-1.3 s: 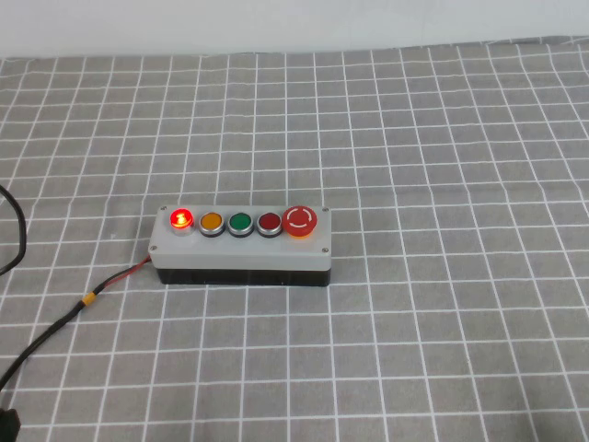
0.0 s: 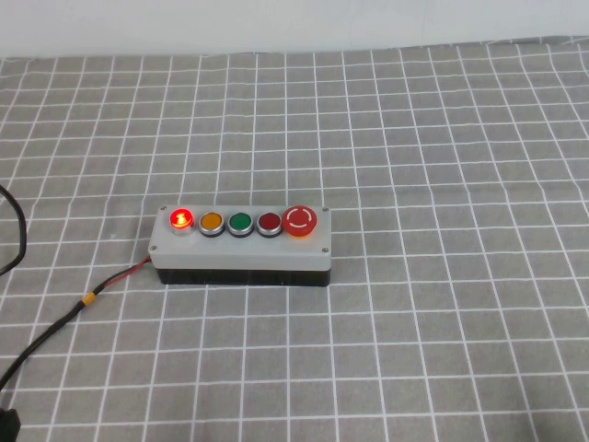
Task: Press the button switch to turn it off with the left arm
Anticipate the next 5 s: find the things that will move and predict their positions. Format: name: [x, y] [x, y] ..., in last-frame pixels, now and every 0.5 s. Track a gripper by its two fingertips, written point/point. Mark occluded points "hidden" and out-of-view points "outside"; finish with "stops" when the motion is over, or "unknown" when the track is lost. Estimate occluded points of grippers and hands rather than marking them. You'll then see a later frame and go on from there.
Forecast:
left gripper: outside outside outside outside outside outside outside [47, 164]/[54, 159] [137, 191]/[144, 187] [169, 212]/[175, 207] [169, 216]/[176, 212]

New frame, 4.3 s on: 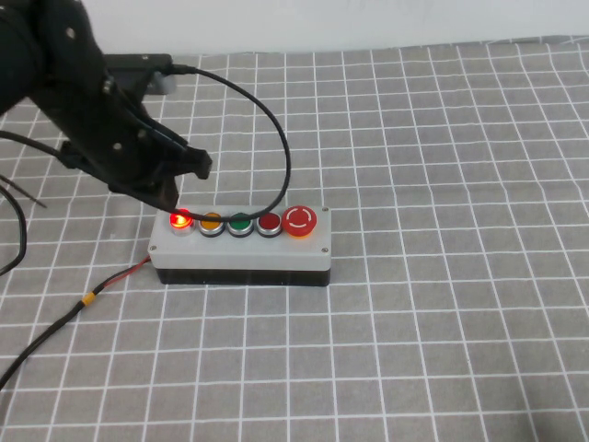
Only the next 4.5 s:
left gripper: [168, 210]/[175, 205] [169, 215]/[176, 210] [170, 219]/[176, 215] [172, 207]/[179, 203] [102, 77]/[109, 73] outside outside outside outside outside

